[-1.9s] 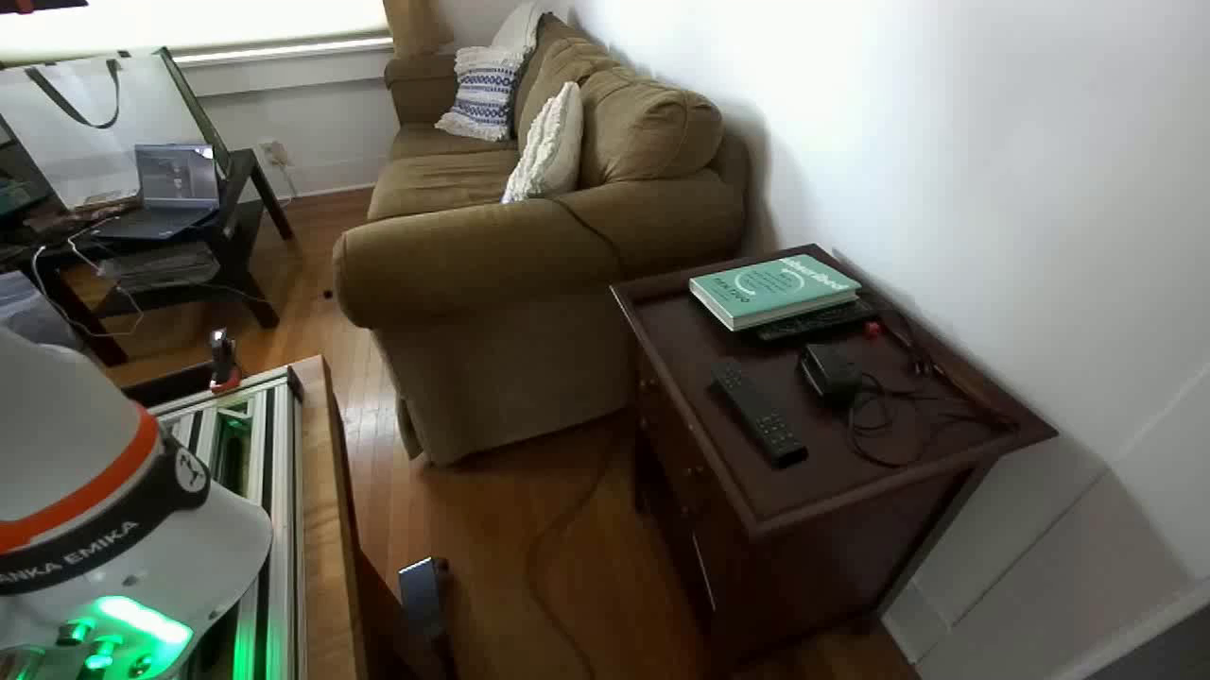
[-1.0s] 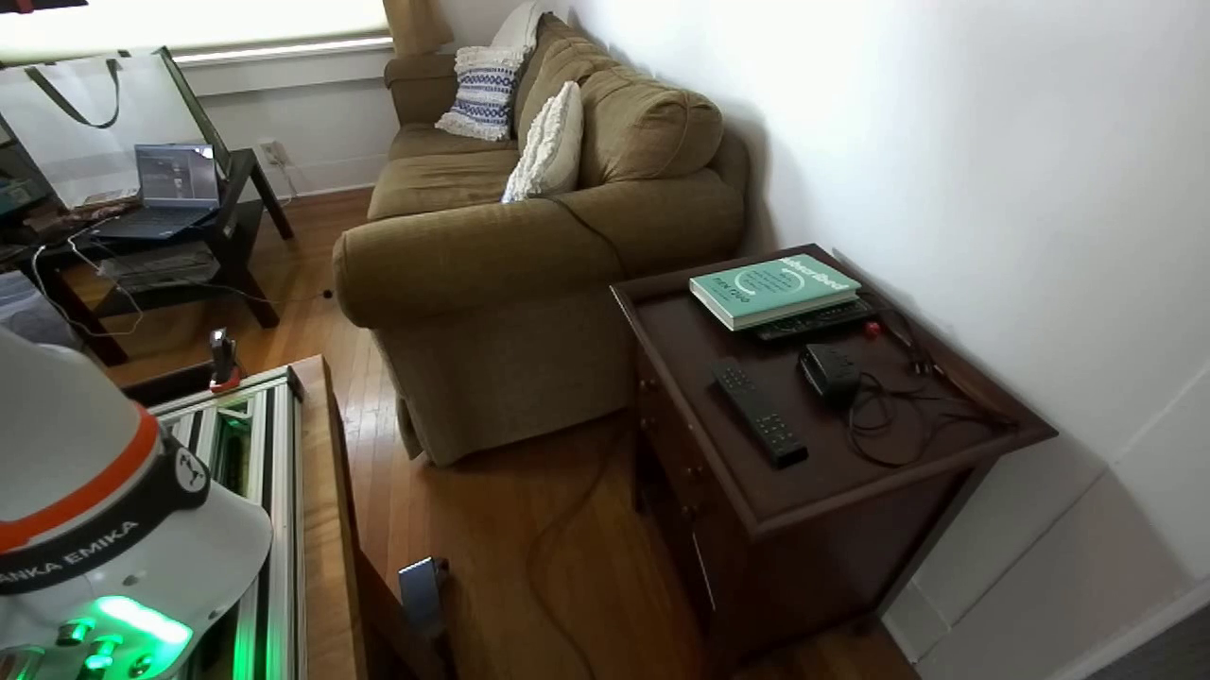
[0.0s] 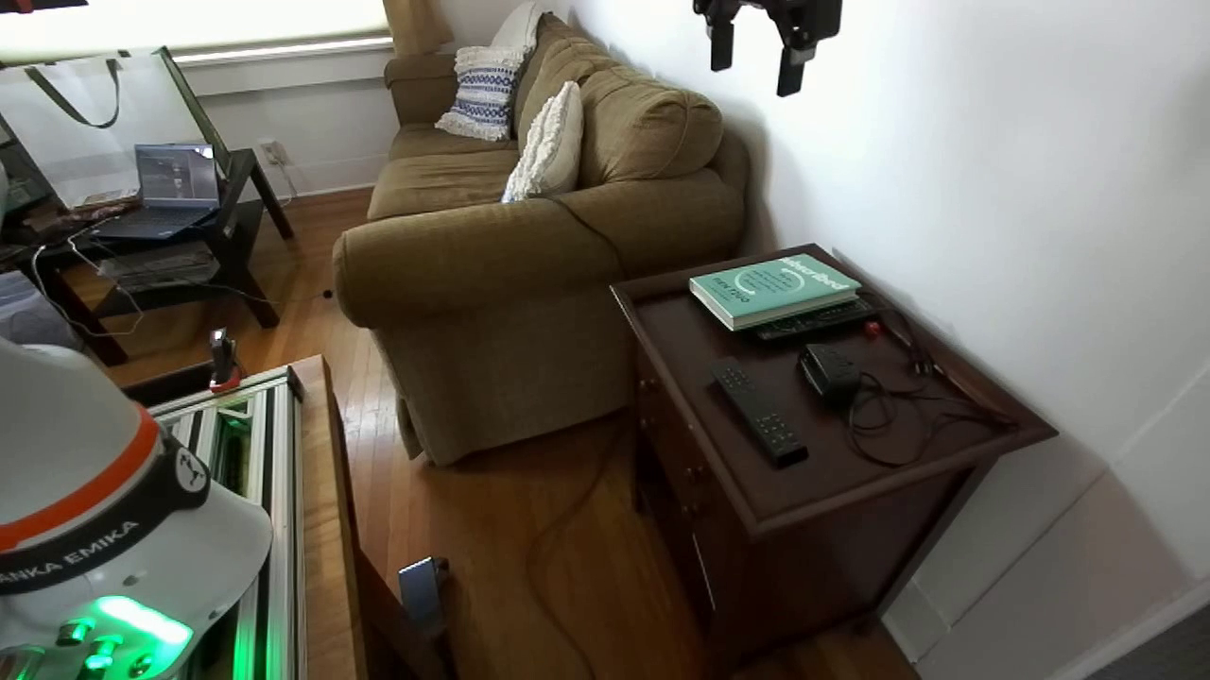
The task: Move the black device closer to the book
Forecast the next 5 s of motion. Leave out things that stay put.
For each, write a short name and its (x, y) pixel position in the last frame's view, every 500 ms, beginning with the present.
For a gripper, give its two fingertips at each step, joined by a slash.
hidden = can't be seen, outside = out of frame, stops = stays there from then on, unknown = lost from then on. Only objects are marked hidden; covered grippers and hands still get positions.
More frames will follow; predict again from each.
gripper: (789, 93)/(725, 71) (846, 172)/(786, 143) (877, 239)/(824, 205) (885, 254)/(837, 218) (886, 252)/(838, 216) (881, 283)/(844, 249) (870, 312)/(858, 299) (865, 329)/(865, 329) (861, 344)/(861, 344) (858, 352)/(858, 351) (856, 353)/(855, 353)

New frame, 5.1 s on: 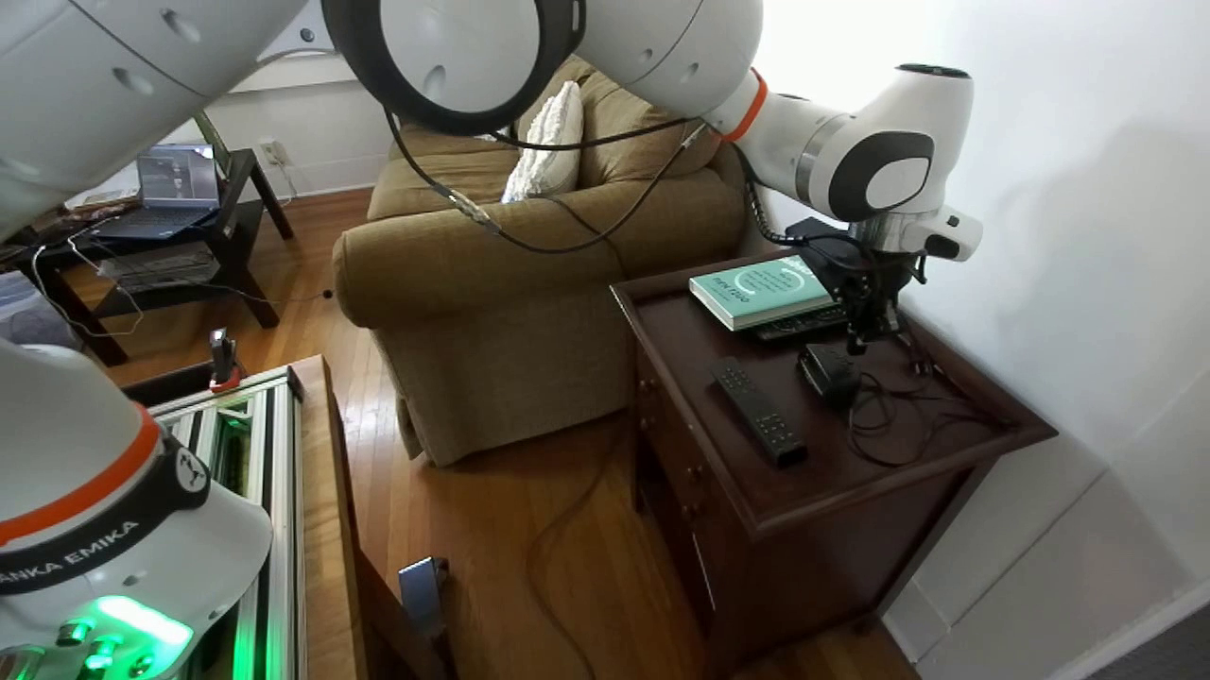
black power adapter: (828, 374) (828, 374) (828, 374) (828, 374) (828, 374) (826, 374) (813, 366) (795, 354) stops
gripper: (856, 353)/(855, 353) (860, 361)/(860, 361) (860, 363)/(859, 363) (858, 360)/(858, 360) (857, 362)/(857, 362) (855, 363)/(855, 362) (840, 355)/(839, 355) (818, 342)/(818, 342) (814, 339)/(814, 339) (820, 334)/(819, 334) (842, 327)/(836, 319)

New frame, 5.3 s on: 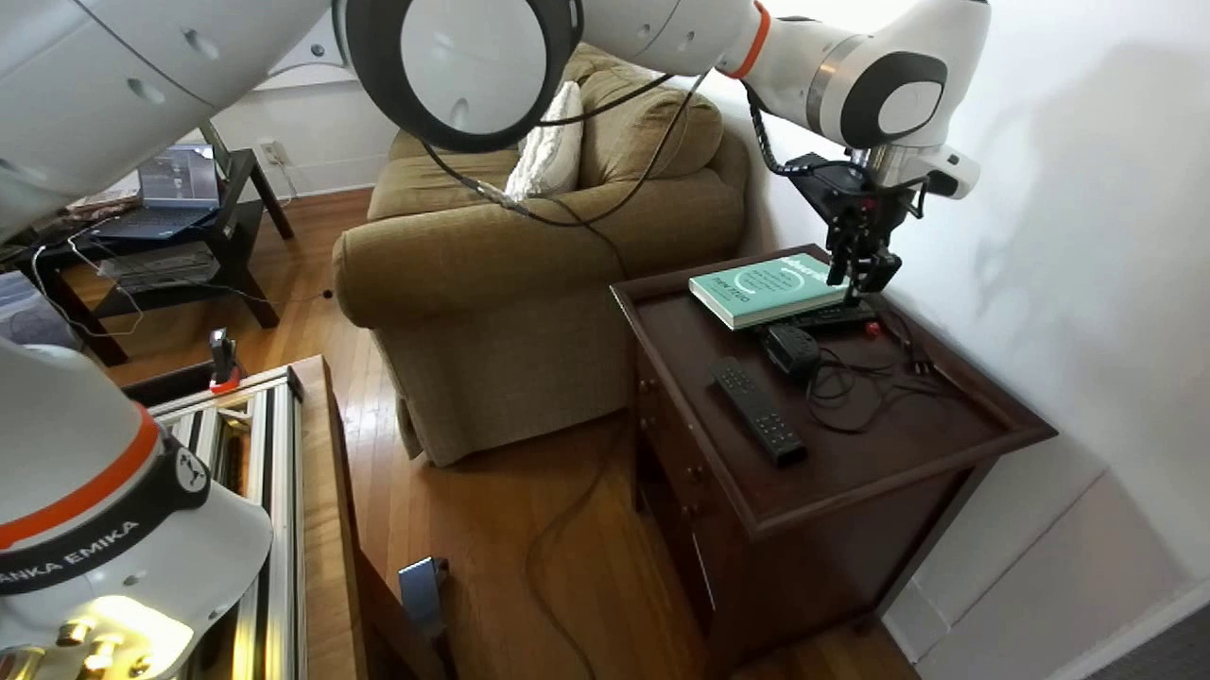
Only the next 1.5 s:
gripper: (851, 307)/(835, 287) (856, 271)/(818, 237) (858, 252)/(800, 218) (832, 255)/(772, 215)

